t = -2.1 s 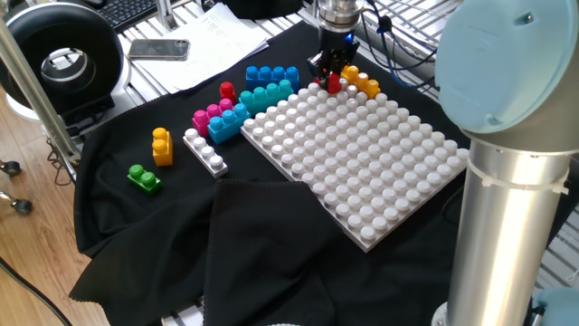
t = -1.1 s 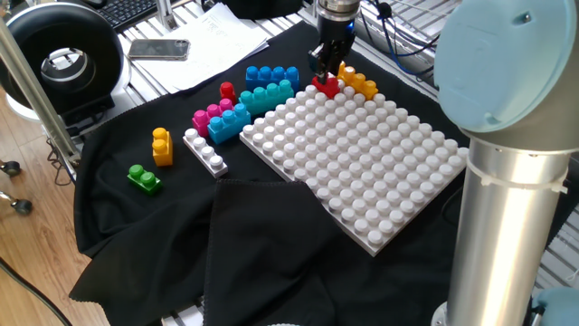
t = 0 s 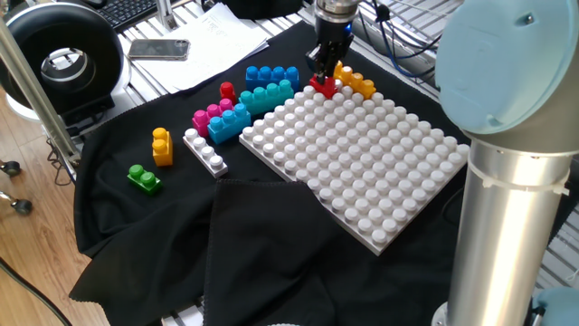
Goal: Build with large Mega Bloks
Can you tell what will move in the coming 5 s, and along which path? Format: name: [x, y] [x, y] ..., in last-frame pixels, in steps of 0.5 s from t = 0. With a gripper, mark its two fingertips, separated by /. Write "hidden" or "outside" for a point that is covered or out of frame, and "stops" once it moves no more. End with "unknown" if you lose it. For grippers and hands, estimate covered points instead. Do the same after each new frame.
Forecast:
gripper: [321, 82]/[325, 79] [315, 83]/[326, 76] [315, 81]/[325, 75] [319, 79]/[322, 77] [321, 80]/[322, 80] [322, 81]/[323, 80] [326, 74]/[329, 73] [305, 68]/[313, 53] [296, 76]/[298, 54] [294, 83]/[294, 61] [288, 83]/[290, 67]

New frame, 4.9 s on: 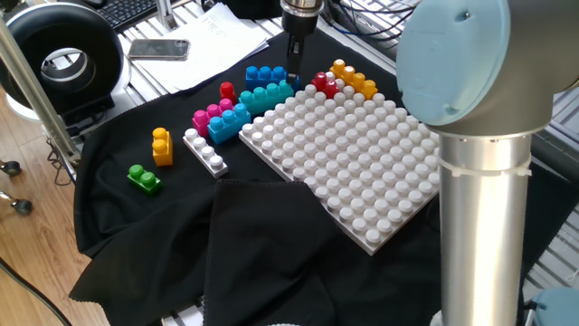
blue four-stud block: [272, 79] [272, 79] [272, 79] [272, 78] [272, 77] [271, 77] [272, 73] [281, 61] [295, 53] [304, 61] [312, 75]
gripper: [289, 83]/[290, 66] [287, 82]/[289, 66] [286, 77]/[289, 62] [284, 80]/[287, 66] [281, 83]/[284, 71] [279, 82]/[281, 72] [280, 80]/[282, 73] [286, 68]/[290, 60] [299, 58]/[304, 51] [307, 62]/[314, 56] [312, 79]/[320, 74]

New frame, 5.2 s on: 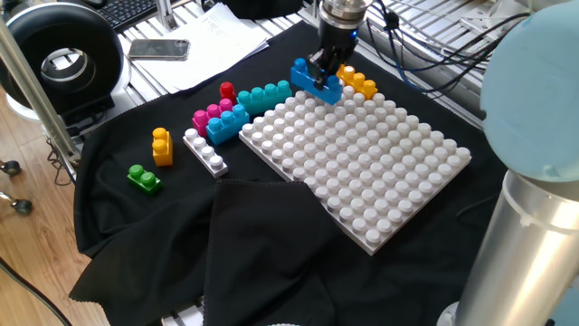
blue four-stud block: [316, 81] [323, 87] [324, 90] [325, 94] [328, 96] [332, 98] [330, 98] [322, 97] [321, 95] [325, 90] [324, 91]
long yellow block: [354, 80] [354, 80] [353, 80] [353, 81] [355, 81] [359, 81] [355, 80] [344, 77] stops
gripper: [318, 87]/[326, 82] [326, 93]/[335, 89] [329, 96]/[338, 91] [328, 100]/[336, 96] [339, 106]/[346, 100] [340, 107]/[348, 102] [326, 104]/[335, 97] [316, 104]/[329, 94] [320, 94]/[327, 88] [323, 88]/[331, 81] [329, 91]/[336, 84]

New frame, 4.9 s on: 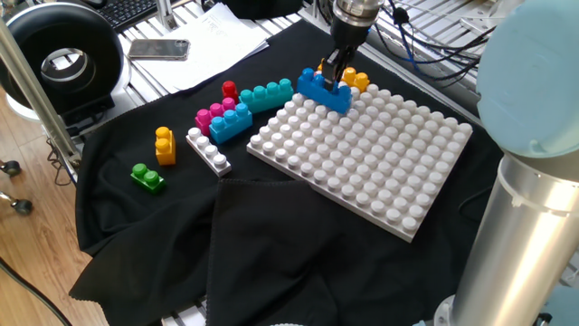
gripper: [326, 89]/[334, 82] [330, 95]/[336, 90] [328, 97]/[335, 92] [327, 98]/[334, 94] [328, 98]/[335, 94] [328, 91]/[339, 82] [311, 81]/[322, 68] [296, 82]/[299, 66] [295, 92]/[293, 76] [285, 97]/[279, 80] [279, 94]/[271, 76]

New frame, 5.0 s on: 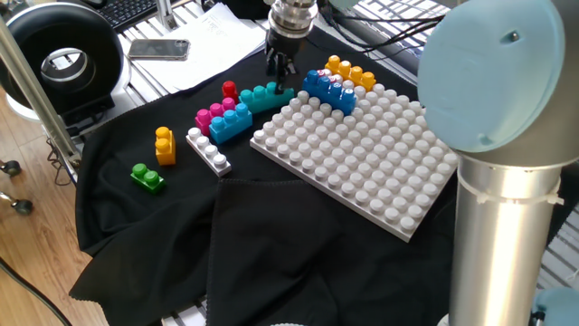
teal four-stud block: [267, 96] [262, 94] [263, 91] [269, 84] [276, 75] [285, 78] [293, 90] [304, 96] [304, 95] [303, 94] [308, 98]
gripper: [278, 94]/[271, 77] [273, 95]/[268, 83] [272, 95]/[269, 86] [280, 85]/[279, 76] [285, 77]/[287, 68] [290, 83]/[297, 76] [299, 97]/[306, 91] [309, 101]/[316, 94] [307, 100]/[315, 93] [305, 100]/[314, 94] [313, 104]/[322, 98]

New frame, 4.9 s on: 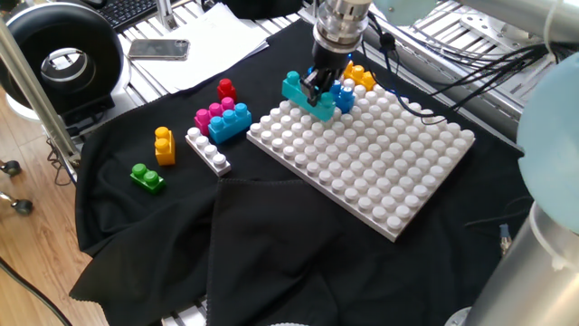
teal four-stud block: [308, 97] [309, 100] [310, 103] [310, 105] [311, 106] [312, 106] [314, 107] [315, 106] [318, 105] stops
gripper: [311, 103]/[320, 97] [315, 105]/[323, 99] [315, 110]/[323, 104] [317, 112]/[324, 106] [318, 114]/[325, 108] [314, 112]/[323, 104] [301, 104]/[315, 91] [300, 95]/[308, 87] [307, 95]/[314, 88] [295, 99]/[311, 84] [291, 99]/[308, 83]

